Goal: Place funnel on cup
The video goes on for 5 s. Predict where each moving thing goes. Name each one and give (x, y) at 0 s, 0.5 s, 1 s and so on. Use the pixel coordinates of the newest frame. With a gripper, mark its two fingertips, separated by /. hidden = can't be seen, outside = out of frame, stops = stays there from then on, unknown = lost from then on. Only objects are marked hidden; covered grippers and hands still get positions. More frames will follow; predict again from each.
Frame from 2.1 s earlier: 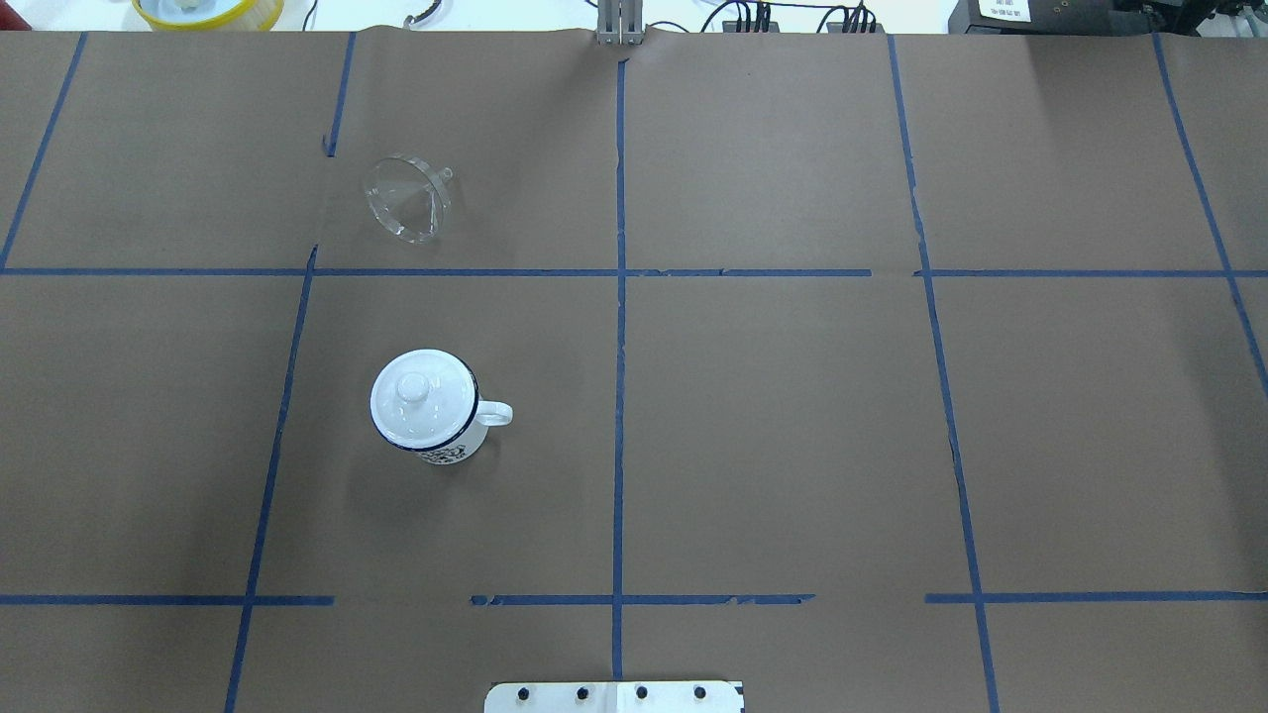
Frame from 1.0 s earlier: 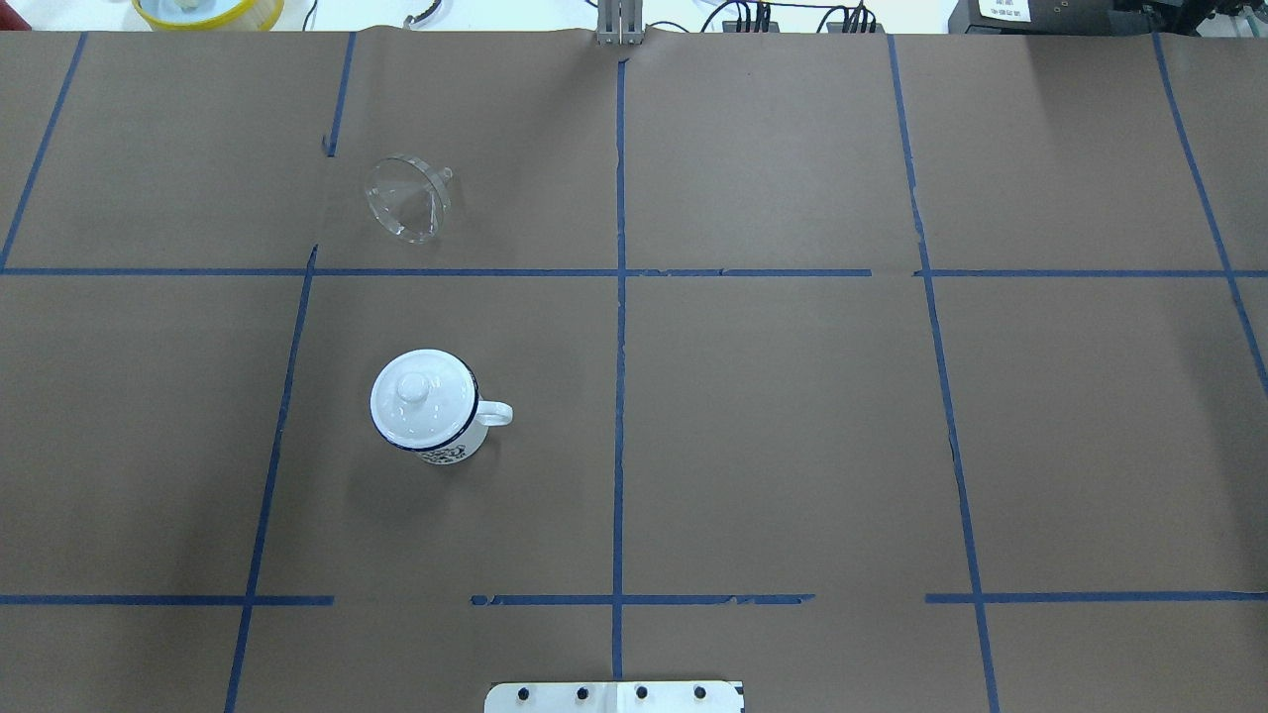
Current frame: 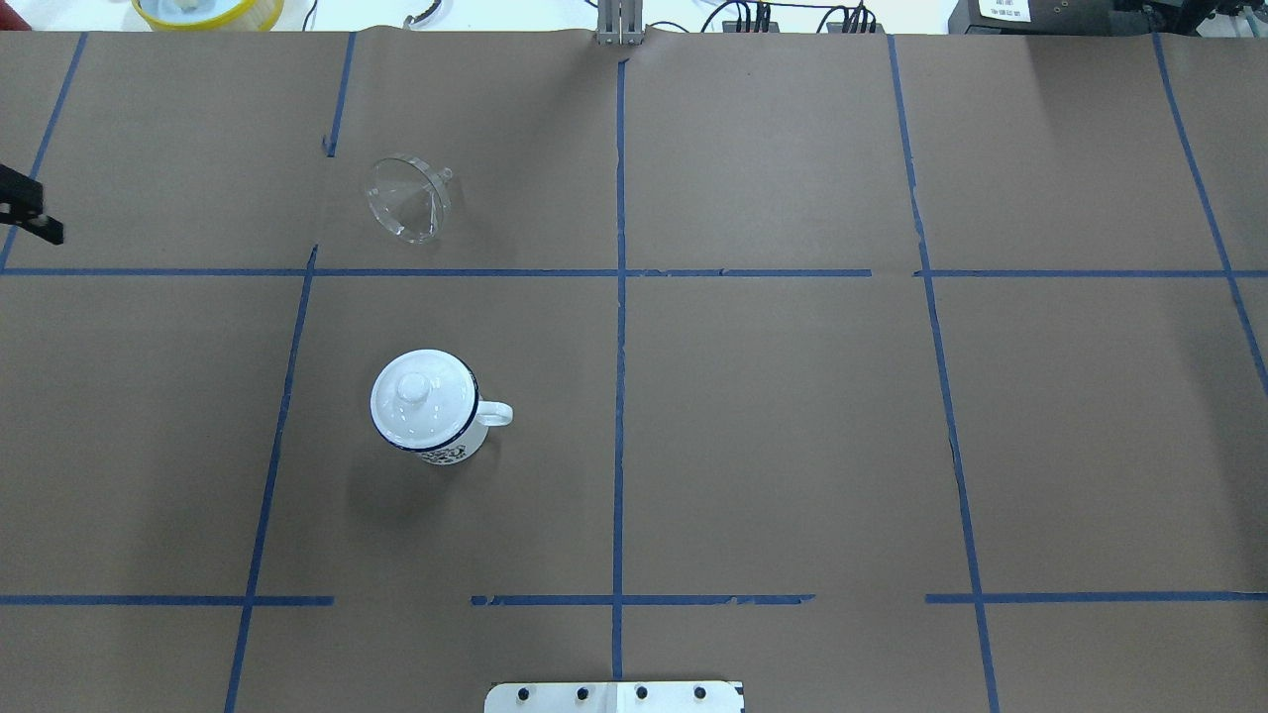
robot's left gripper: outside/(52, 238) (188, 302)/(273, 263) (311, 372)/(392, 330) (352, 388)/(432, 345) (367, 403)/(440, 365) (377, 406)/(438, 375) (397, 402)/(428, 386) (403, 400)/(433, 385) (409, 399)/(438, 384) (422, 395)/(451, 379) (390, 352)/(421, 335)

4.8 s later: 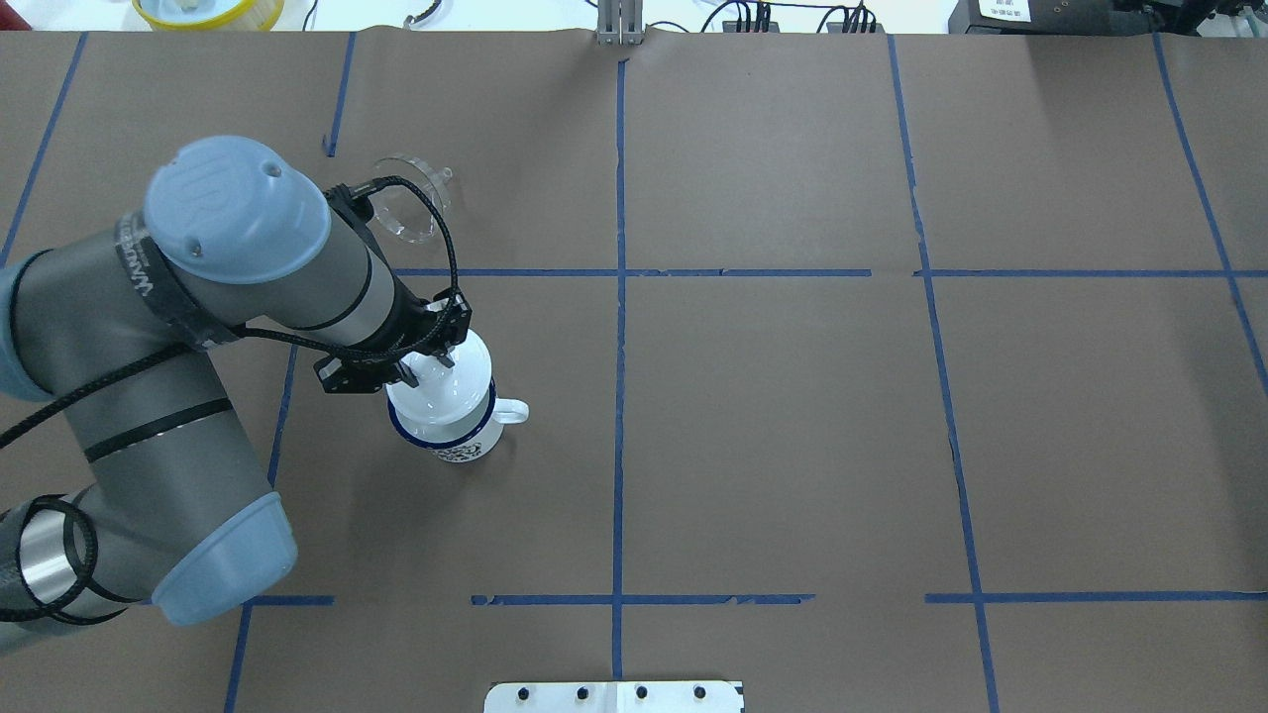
white lid with knob: (438, 376) (366, 386) (300, 398) (317, 443) (332, 482) stops
robot's left gripper: (415, 377)/(444, 360) (336, 346)/(369, 329) (269, 408)/(301, 392) (302, 468)/(330, 452) (309, 485)/(337, 470) (296, 495)/(341, 471) (256, 459)/(331, 417) (284, 337)/(347, 287) (369, 247)/(397, 181) (400, 221)/(414, 154) (400, 194)/(408, 134)

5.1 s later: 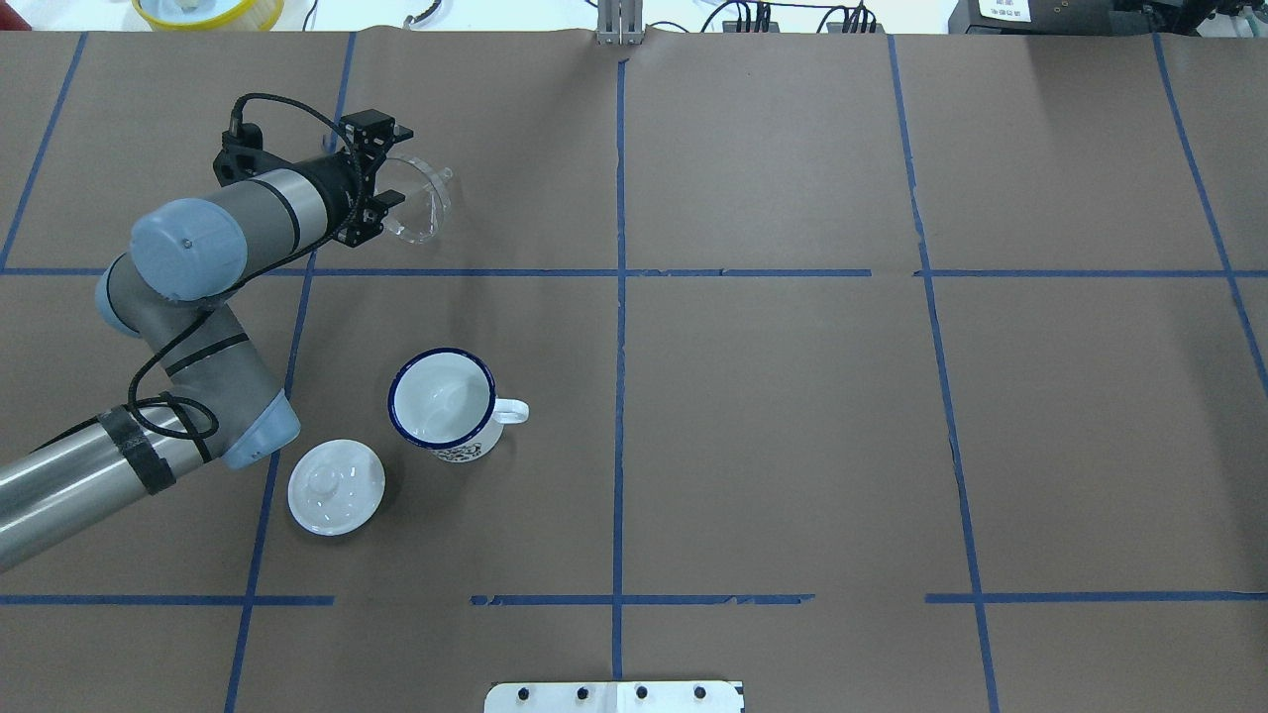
clear glass funnel: (408, 198) (408, 198) (412, 195) (428, 173) (437, 201) (421, 266) (411, 328) (432, 386) (441, 399) stops
robot's left gripper: (399, 193)/(407, 134) (401, 181)/(408, 133) (410, 161)/(412, 141) (431, 126)/(431, 124) (453, 150)/(454, 147) (442, 237)/(444, 233) (443, 299)/(446, 296) (462, 355)/(465, 352) (470, 365)/(472, 363) stops

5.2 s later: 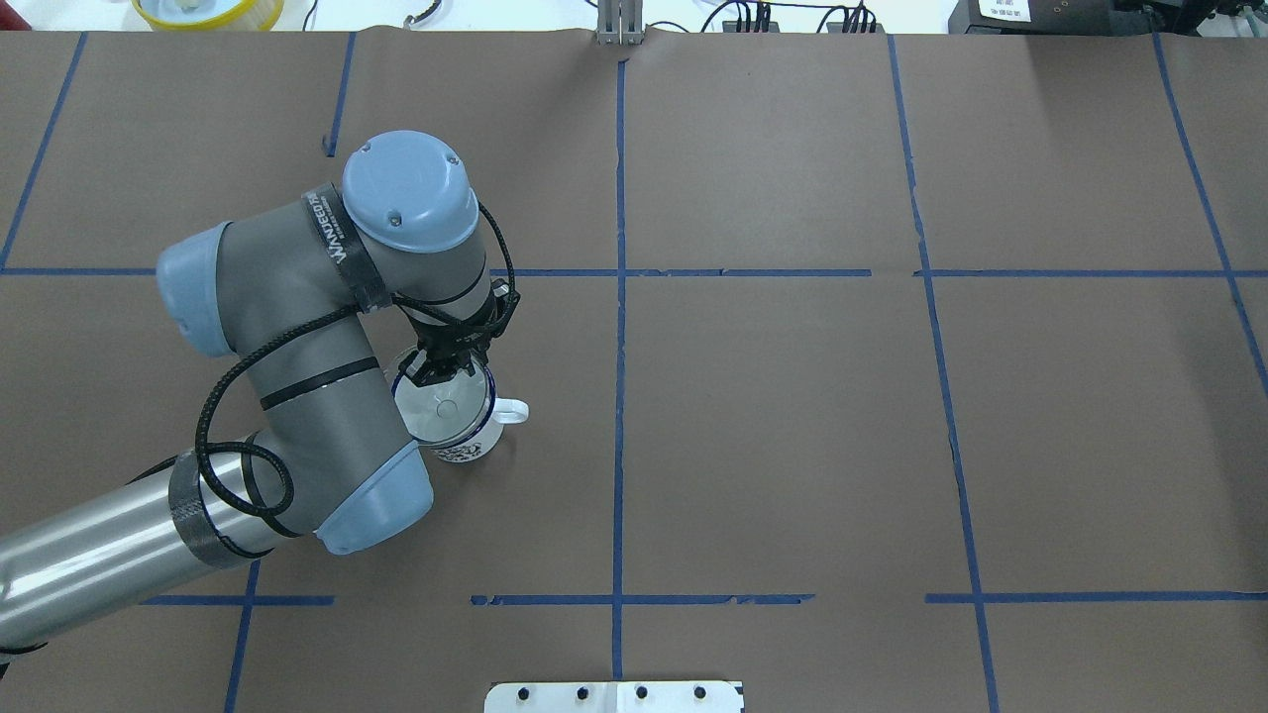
robot's left gripper: (468, 367)/(477, 360) (447, 381)/(501, 335) (336, 297)/(420, 265) (58, 182)/(158, 179) outside outside outside outside outside outside outside

